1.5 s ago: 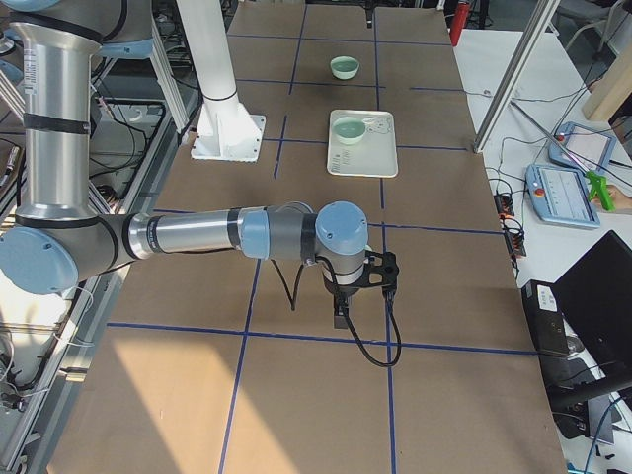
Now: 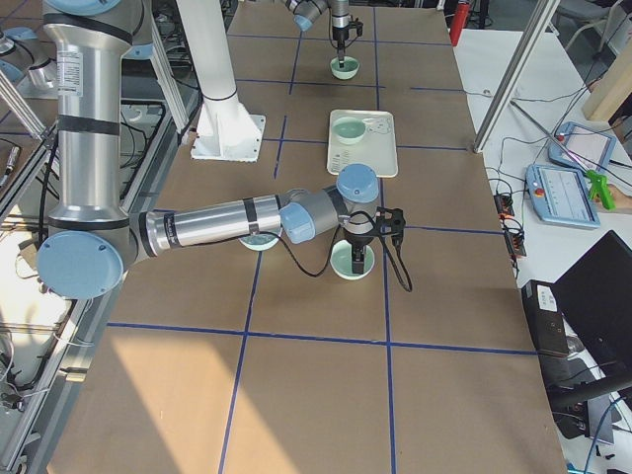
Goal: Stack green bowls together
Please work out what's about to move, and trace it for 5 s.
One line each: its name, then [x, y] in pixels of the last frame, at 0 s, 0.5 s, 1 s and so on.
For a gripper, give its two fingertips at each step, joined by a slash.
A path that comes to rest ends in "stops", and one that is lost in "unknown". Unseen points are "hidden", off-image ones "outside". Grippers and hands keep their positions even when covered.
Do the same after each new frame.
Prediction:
green bowl: [345, 67] [343, 65] [341, 63] [347, 56] [356, 57] [361, 71] [365, 85] [357, 100] [350, 116] [349, 120] [349, 124]
green bowl: [353, 260] [353, 260] [353, 260] [353, 260] [353, 260] [353, 259] [353, 257] [361, 242] [368, 226] hidden hidden
left gripper: [358, 274]/[357, 264] [358, 273]/[357, 263] [358, 273]/[357, 263] [359, 285]/[358, 273] [357, 298]/[356, 286] [357, 291]/[356, 282] [357, 284]/[356, 278] [366, 275]/[365, 269] [375, 267]/[375, 260] [379, 237]/[379, 231] [382, 204]/[382, 199]
right gripper: [342, 67]/[342, 62] [341, 63]/[341, 59] [340, 59]/[340, 55] [345, 51]/[345, 47] [353, 52]/[353, 48] [356, 66]/[355, 62] [358, 80]/[357, 76] [350, 95]/[349, 91] [343, 110]/[342, 106] [349, 106]/[346, 101] [358, 100]/[351, 94]

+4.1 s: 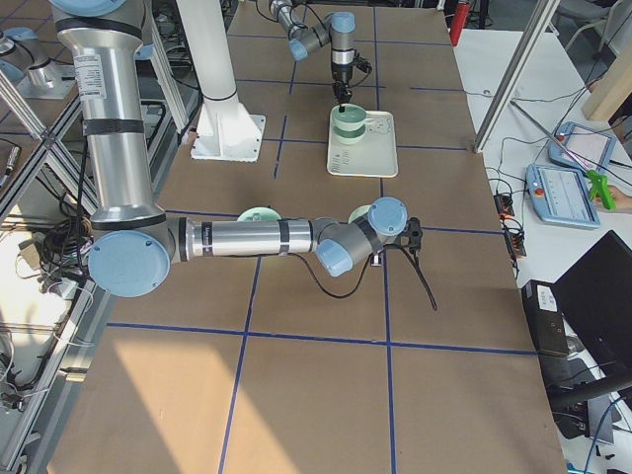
green bowl: [369, 224] hidden hidden hidden hidden hidden [349, 122] stops
left gripper: [376, 266]/[376, 259] [379, 233]/[379, 227] [382, 200]/[382, 195] [385, 168]/[385, 164] [374, 153]/[374, 149] [362, 139]/[362, 135] [352, 126]/[352, 122] [360, 134]/[360, 128] [368, 150]/[369, 143] [382, 215]/[387, 211] [384, 292]/[389, 287]
right gripper: [342, 112]/[341, 108] [350, 106]/[346, 100] [359, 100]/[352, 93] [368, 93]/[358, 85] [374, 73]/[367, 67] [381, 53]/[376, 48] [388, 33]/[385, 30] [388, 31]/[385, 27] [387, 30]/[385, 26] outside outside

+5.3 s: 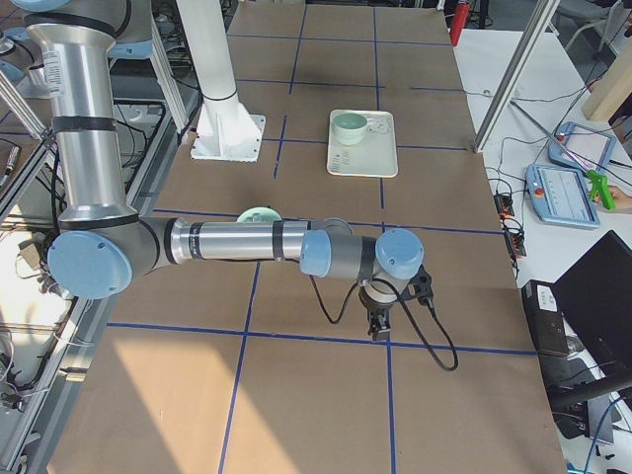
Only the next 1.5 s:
left gripper: [378, 341]/[382, 335] [376, 348]/[380, 342] [375, 356]/[378, 349] [374, 357]/[378, 351]

